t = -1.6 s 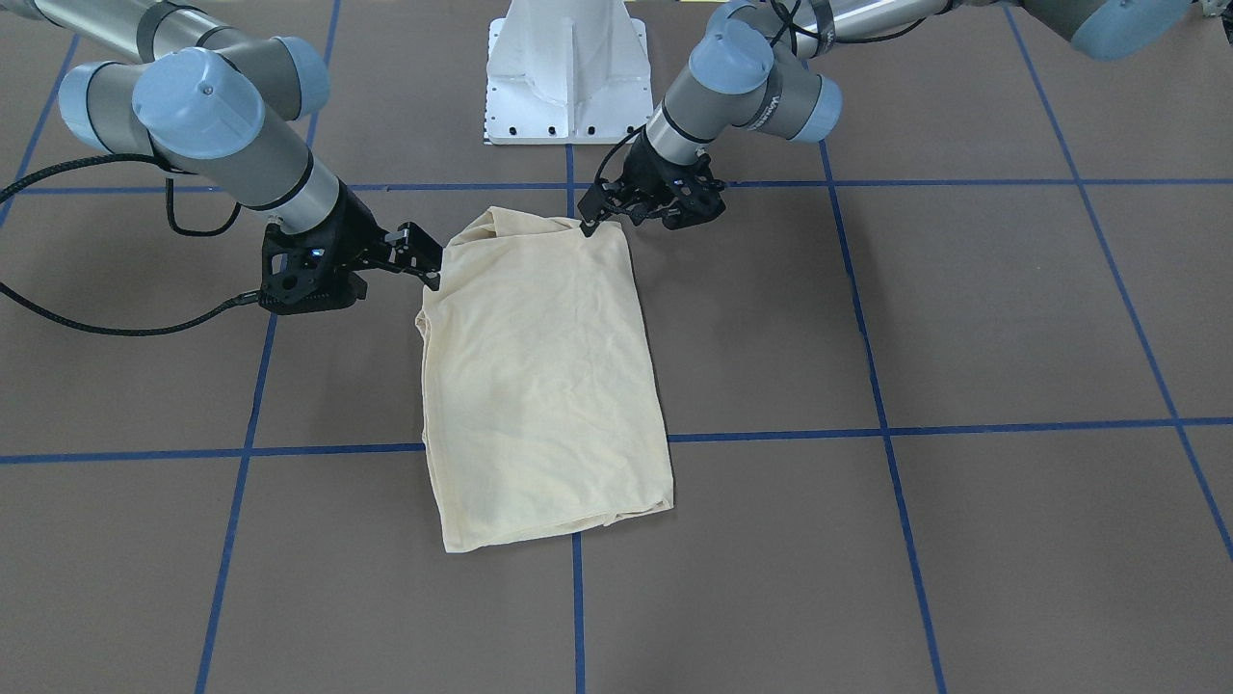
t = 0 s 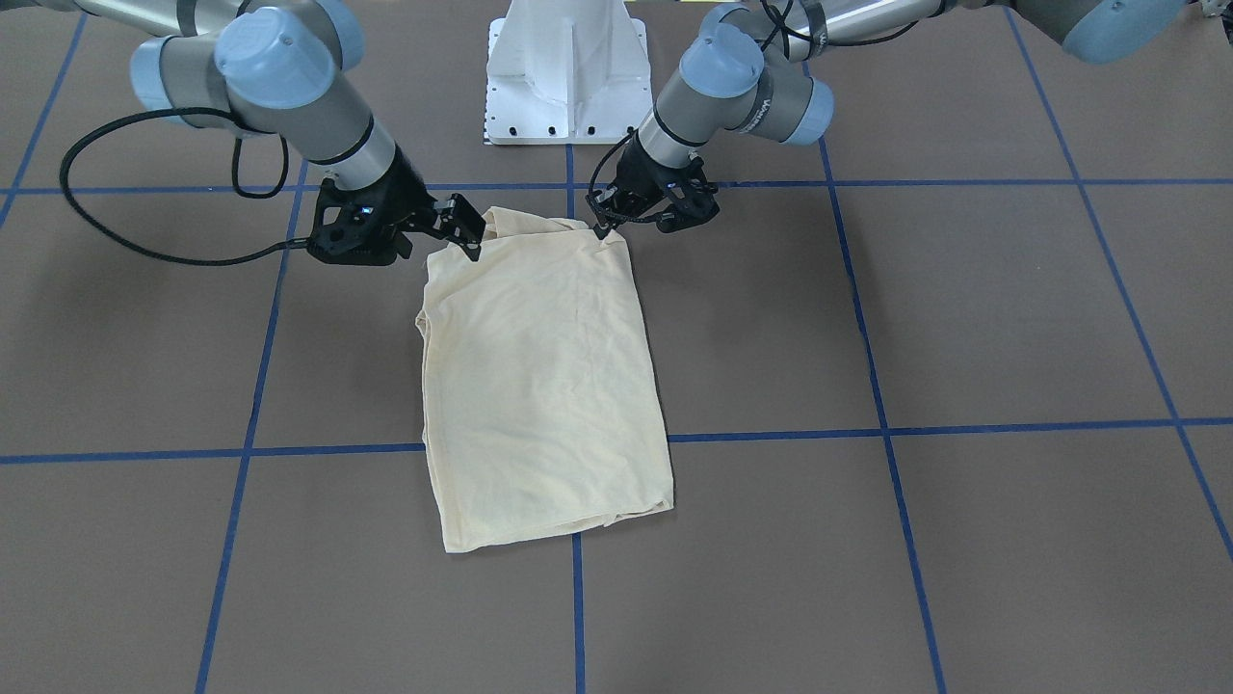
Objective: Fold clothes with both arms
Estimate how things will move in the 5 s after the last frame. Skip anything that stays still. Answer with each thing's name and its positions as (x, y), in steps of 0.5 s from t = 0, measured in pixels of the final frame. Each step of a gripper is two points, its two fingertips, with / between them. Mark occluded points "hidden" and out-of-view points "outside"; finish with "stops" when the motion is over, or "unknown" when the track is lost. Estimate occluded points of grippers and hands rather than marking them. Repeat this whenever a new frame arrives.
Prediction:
cream folded shirt: (541, 380) (541, 380) (541, 380) (541, 380) (541, 380) (541, 380) (541, 380) (541, 380) (542, 367) (545, 329) (548, 313)
robot's left gripper: (600, 235)/(598, 236) (603, 239)/(601, 240) (602, 238)/(600, 239) (602, 238)/(600, 239) (601, 237)/(599, 238) (601, 237)/(599, 238) (601, 238)/(599, 238) (601, 238)/(599, 239) (602, 232)/(600, 232) (598, 181)/(596, 181) (601, 157)/(599, 158)
robot's right gripper: (475, 256)/(413, 254) (500, 238)/(442, 225) (499, 245)/(442, 229) (500, 246)/(446, 231) (493, 246)/(455, 234) (493, 246)/(454, 235) (489, 248)/(463, 241) (476, 248)/(473, 247) (479, 238)/(477, 237) (491, 186)/(489, 185) (490, 173)/(488, 173)

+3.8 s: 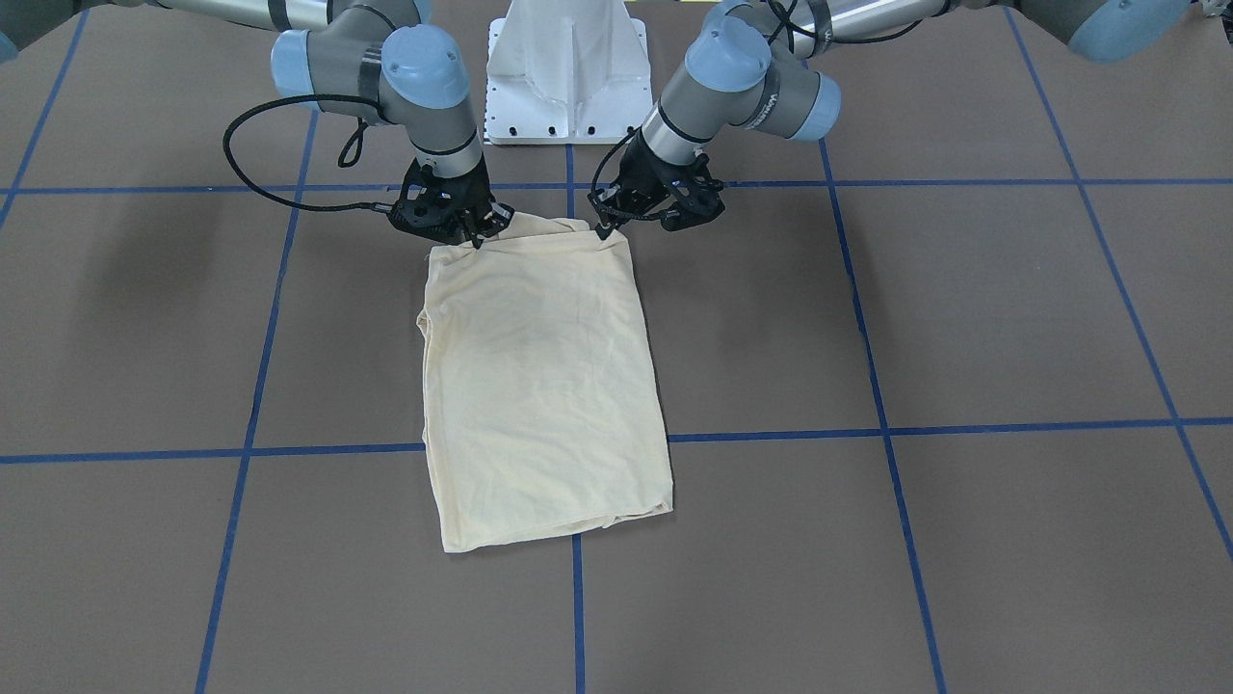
cream folded shirt: (541, 380) (544, 342) (547, 305) (550, 328) (553, 350) (555, 364) stops
robot's left gripper: (601, 236)/(599, 236) (598, 205)/(596, 205) (600, 156)/(598, 156) (616, 189)/(613, 189) (644, 288)/(641, 288) (657, 344)/(654, 345) (654, 372)/(651, 372) (648, 378)/(644, 379) (714, 383)/(658, 394) (803, 386)/(742, 392) (836, 391)/(774, 396)
robot's right gripper: (477, 244)/(475, 244) (489, 209)/(487, 208) (492, 166)/(490, 166) (475, 204)/(473, 204) (471, 290)/(469, 289) (487, 375)/(484, 375) (491, 400)/(489, 399) (497, 404)/(493, 402) (517, 415)/(458, 399) (572, 353)/(504, 345) (583, 339)/(516, 341)

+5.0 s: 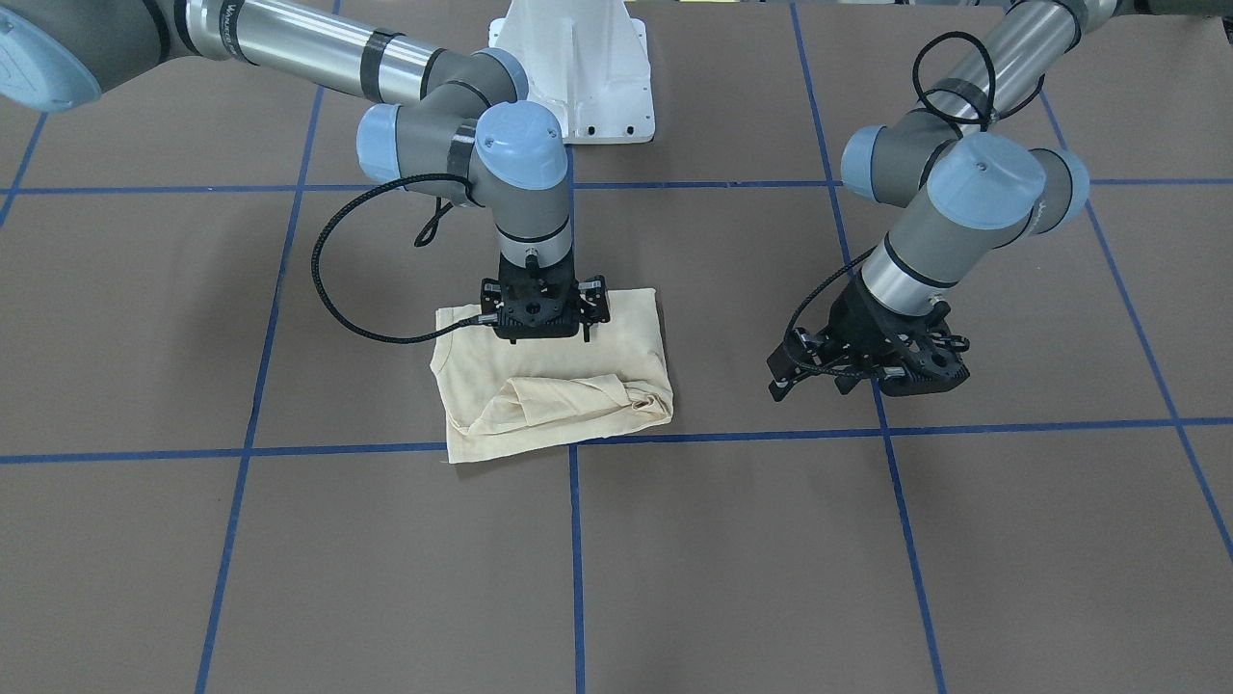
robot's left gripper: (835, 391)/(774, 396) (839, 393)/(778, 398) (837, 392)/(776, 397) (841, 395)/(780, 400) (862, 399)/(799, 402) (997, 391)/(924, 380) (1175, 408)/(1087, 396) outside/(1157, 365) outside/(1199, 339) outside outside
robot's right gripper: (584, 337)/(517, 339) (586, 376)/(519, 380) (592, 429)/(521, 435) (619, 472)/(544, 483) (612, 457)/(535, 470) (457, 438)/(370, 445) (209, 423)/(110, 435) (114, 377)/(20, 389) (22, 372)/outside outside outside

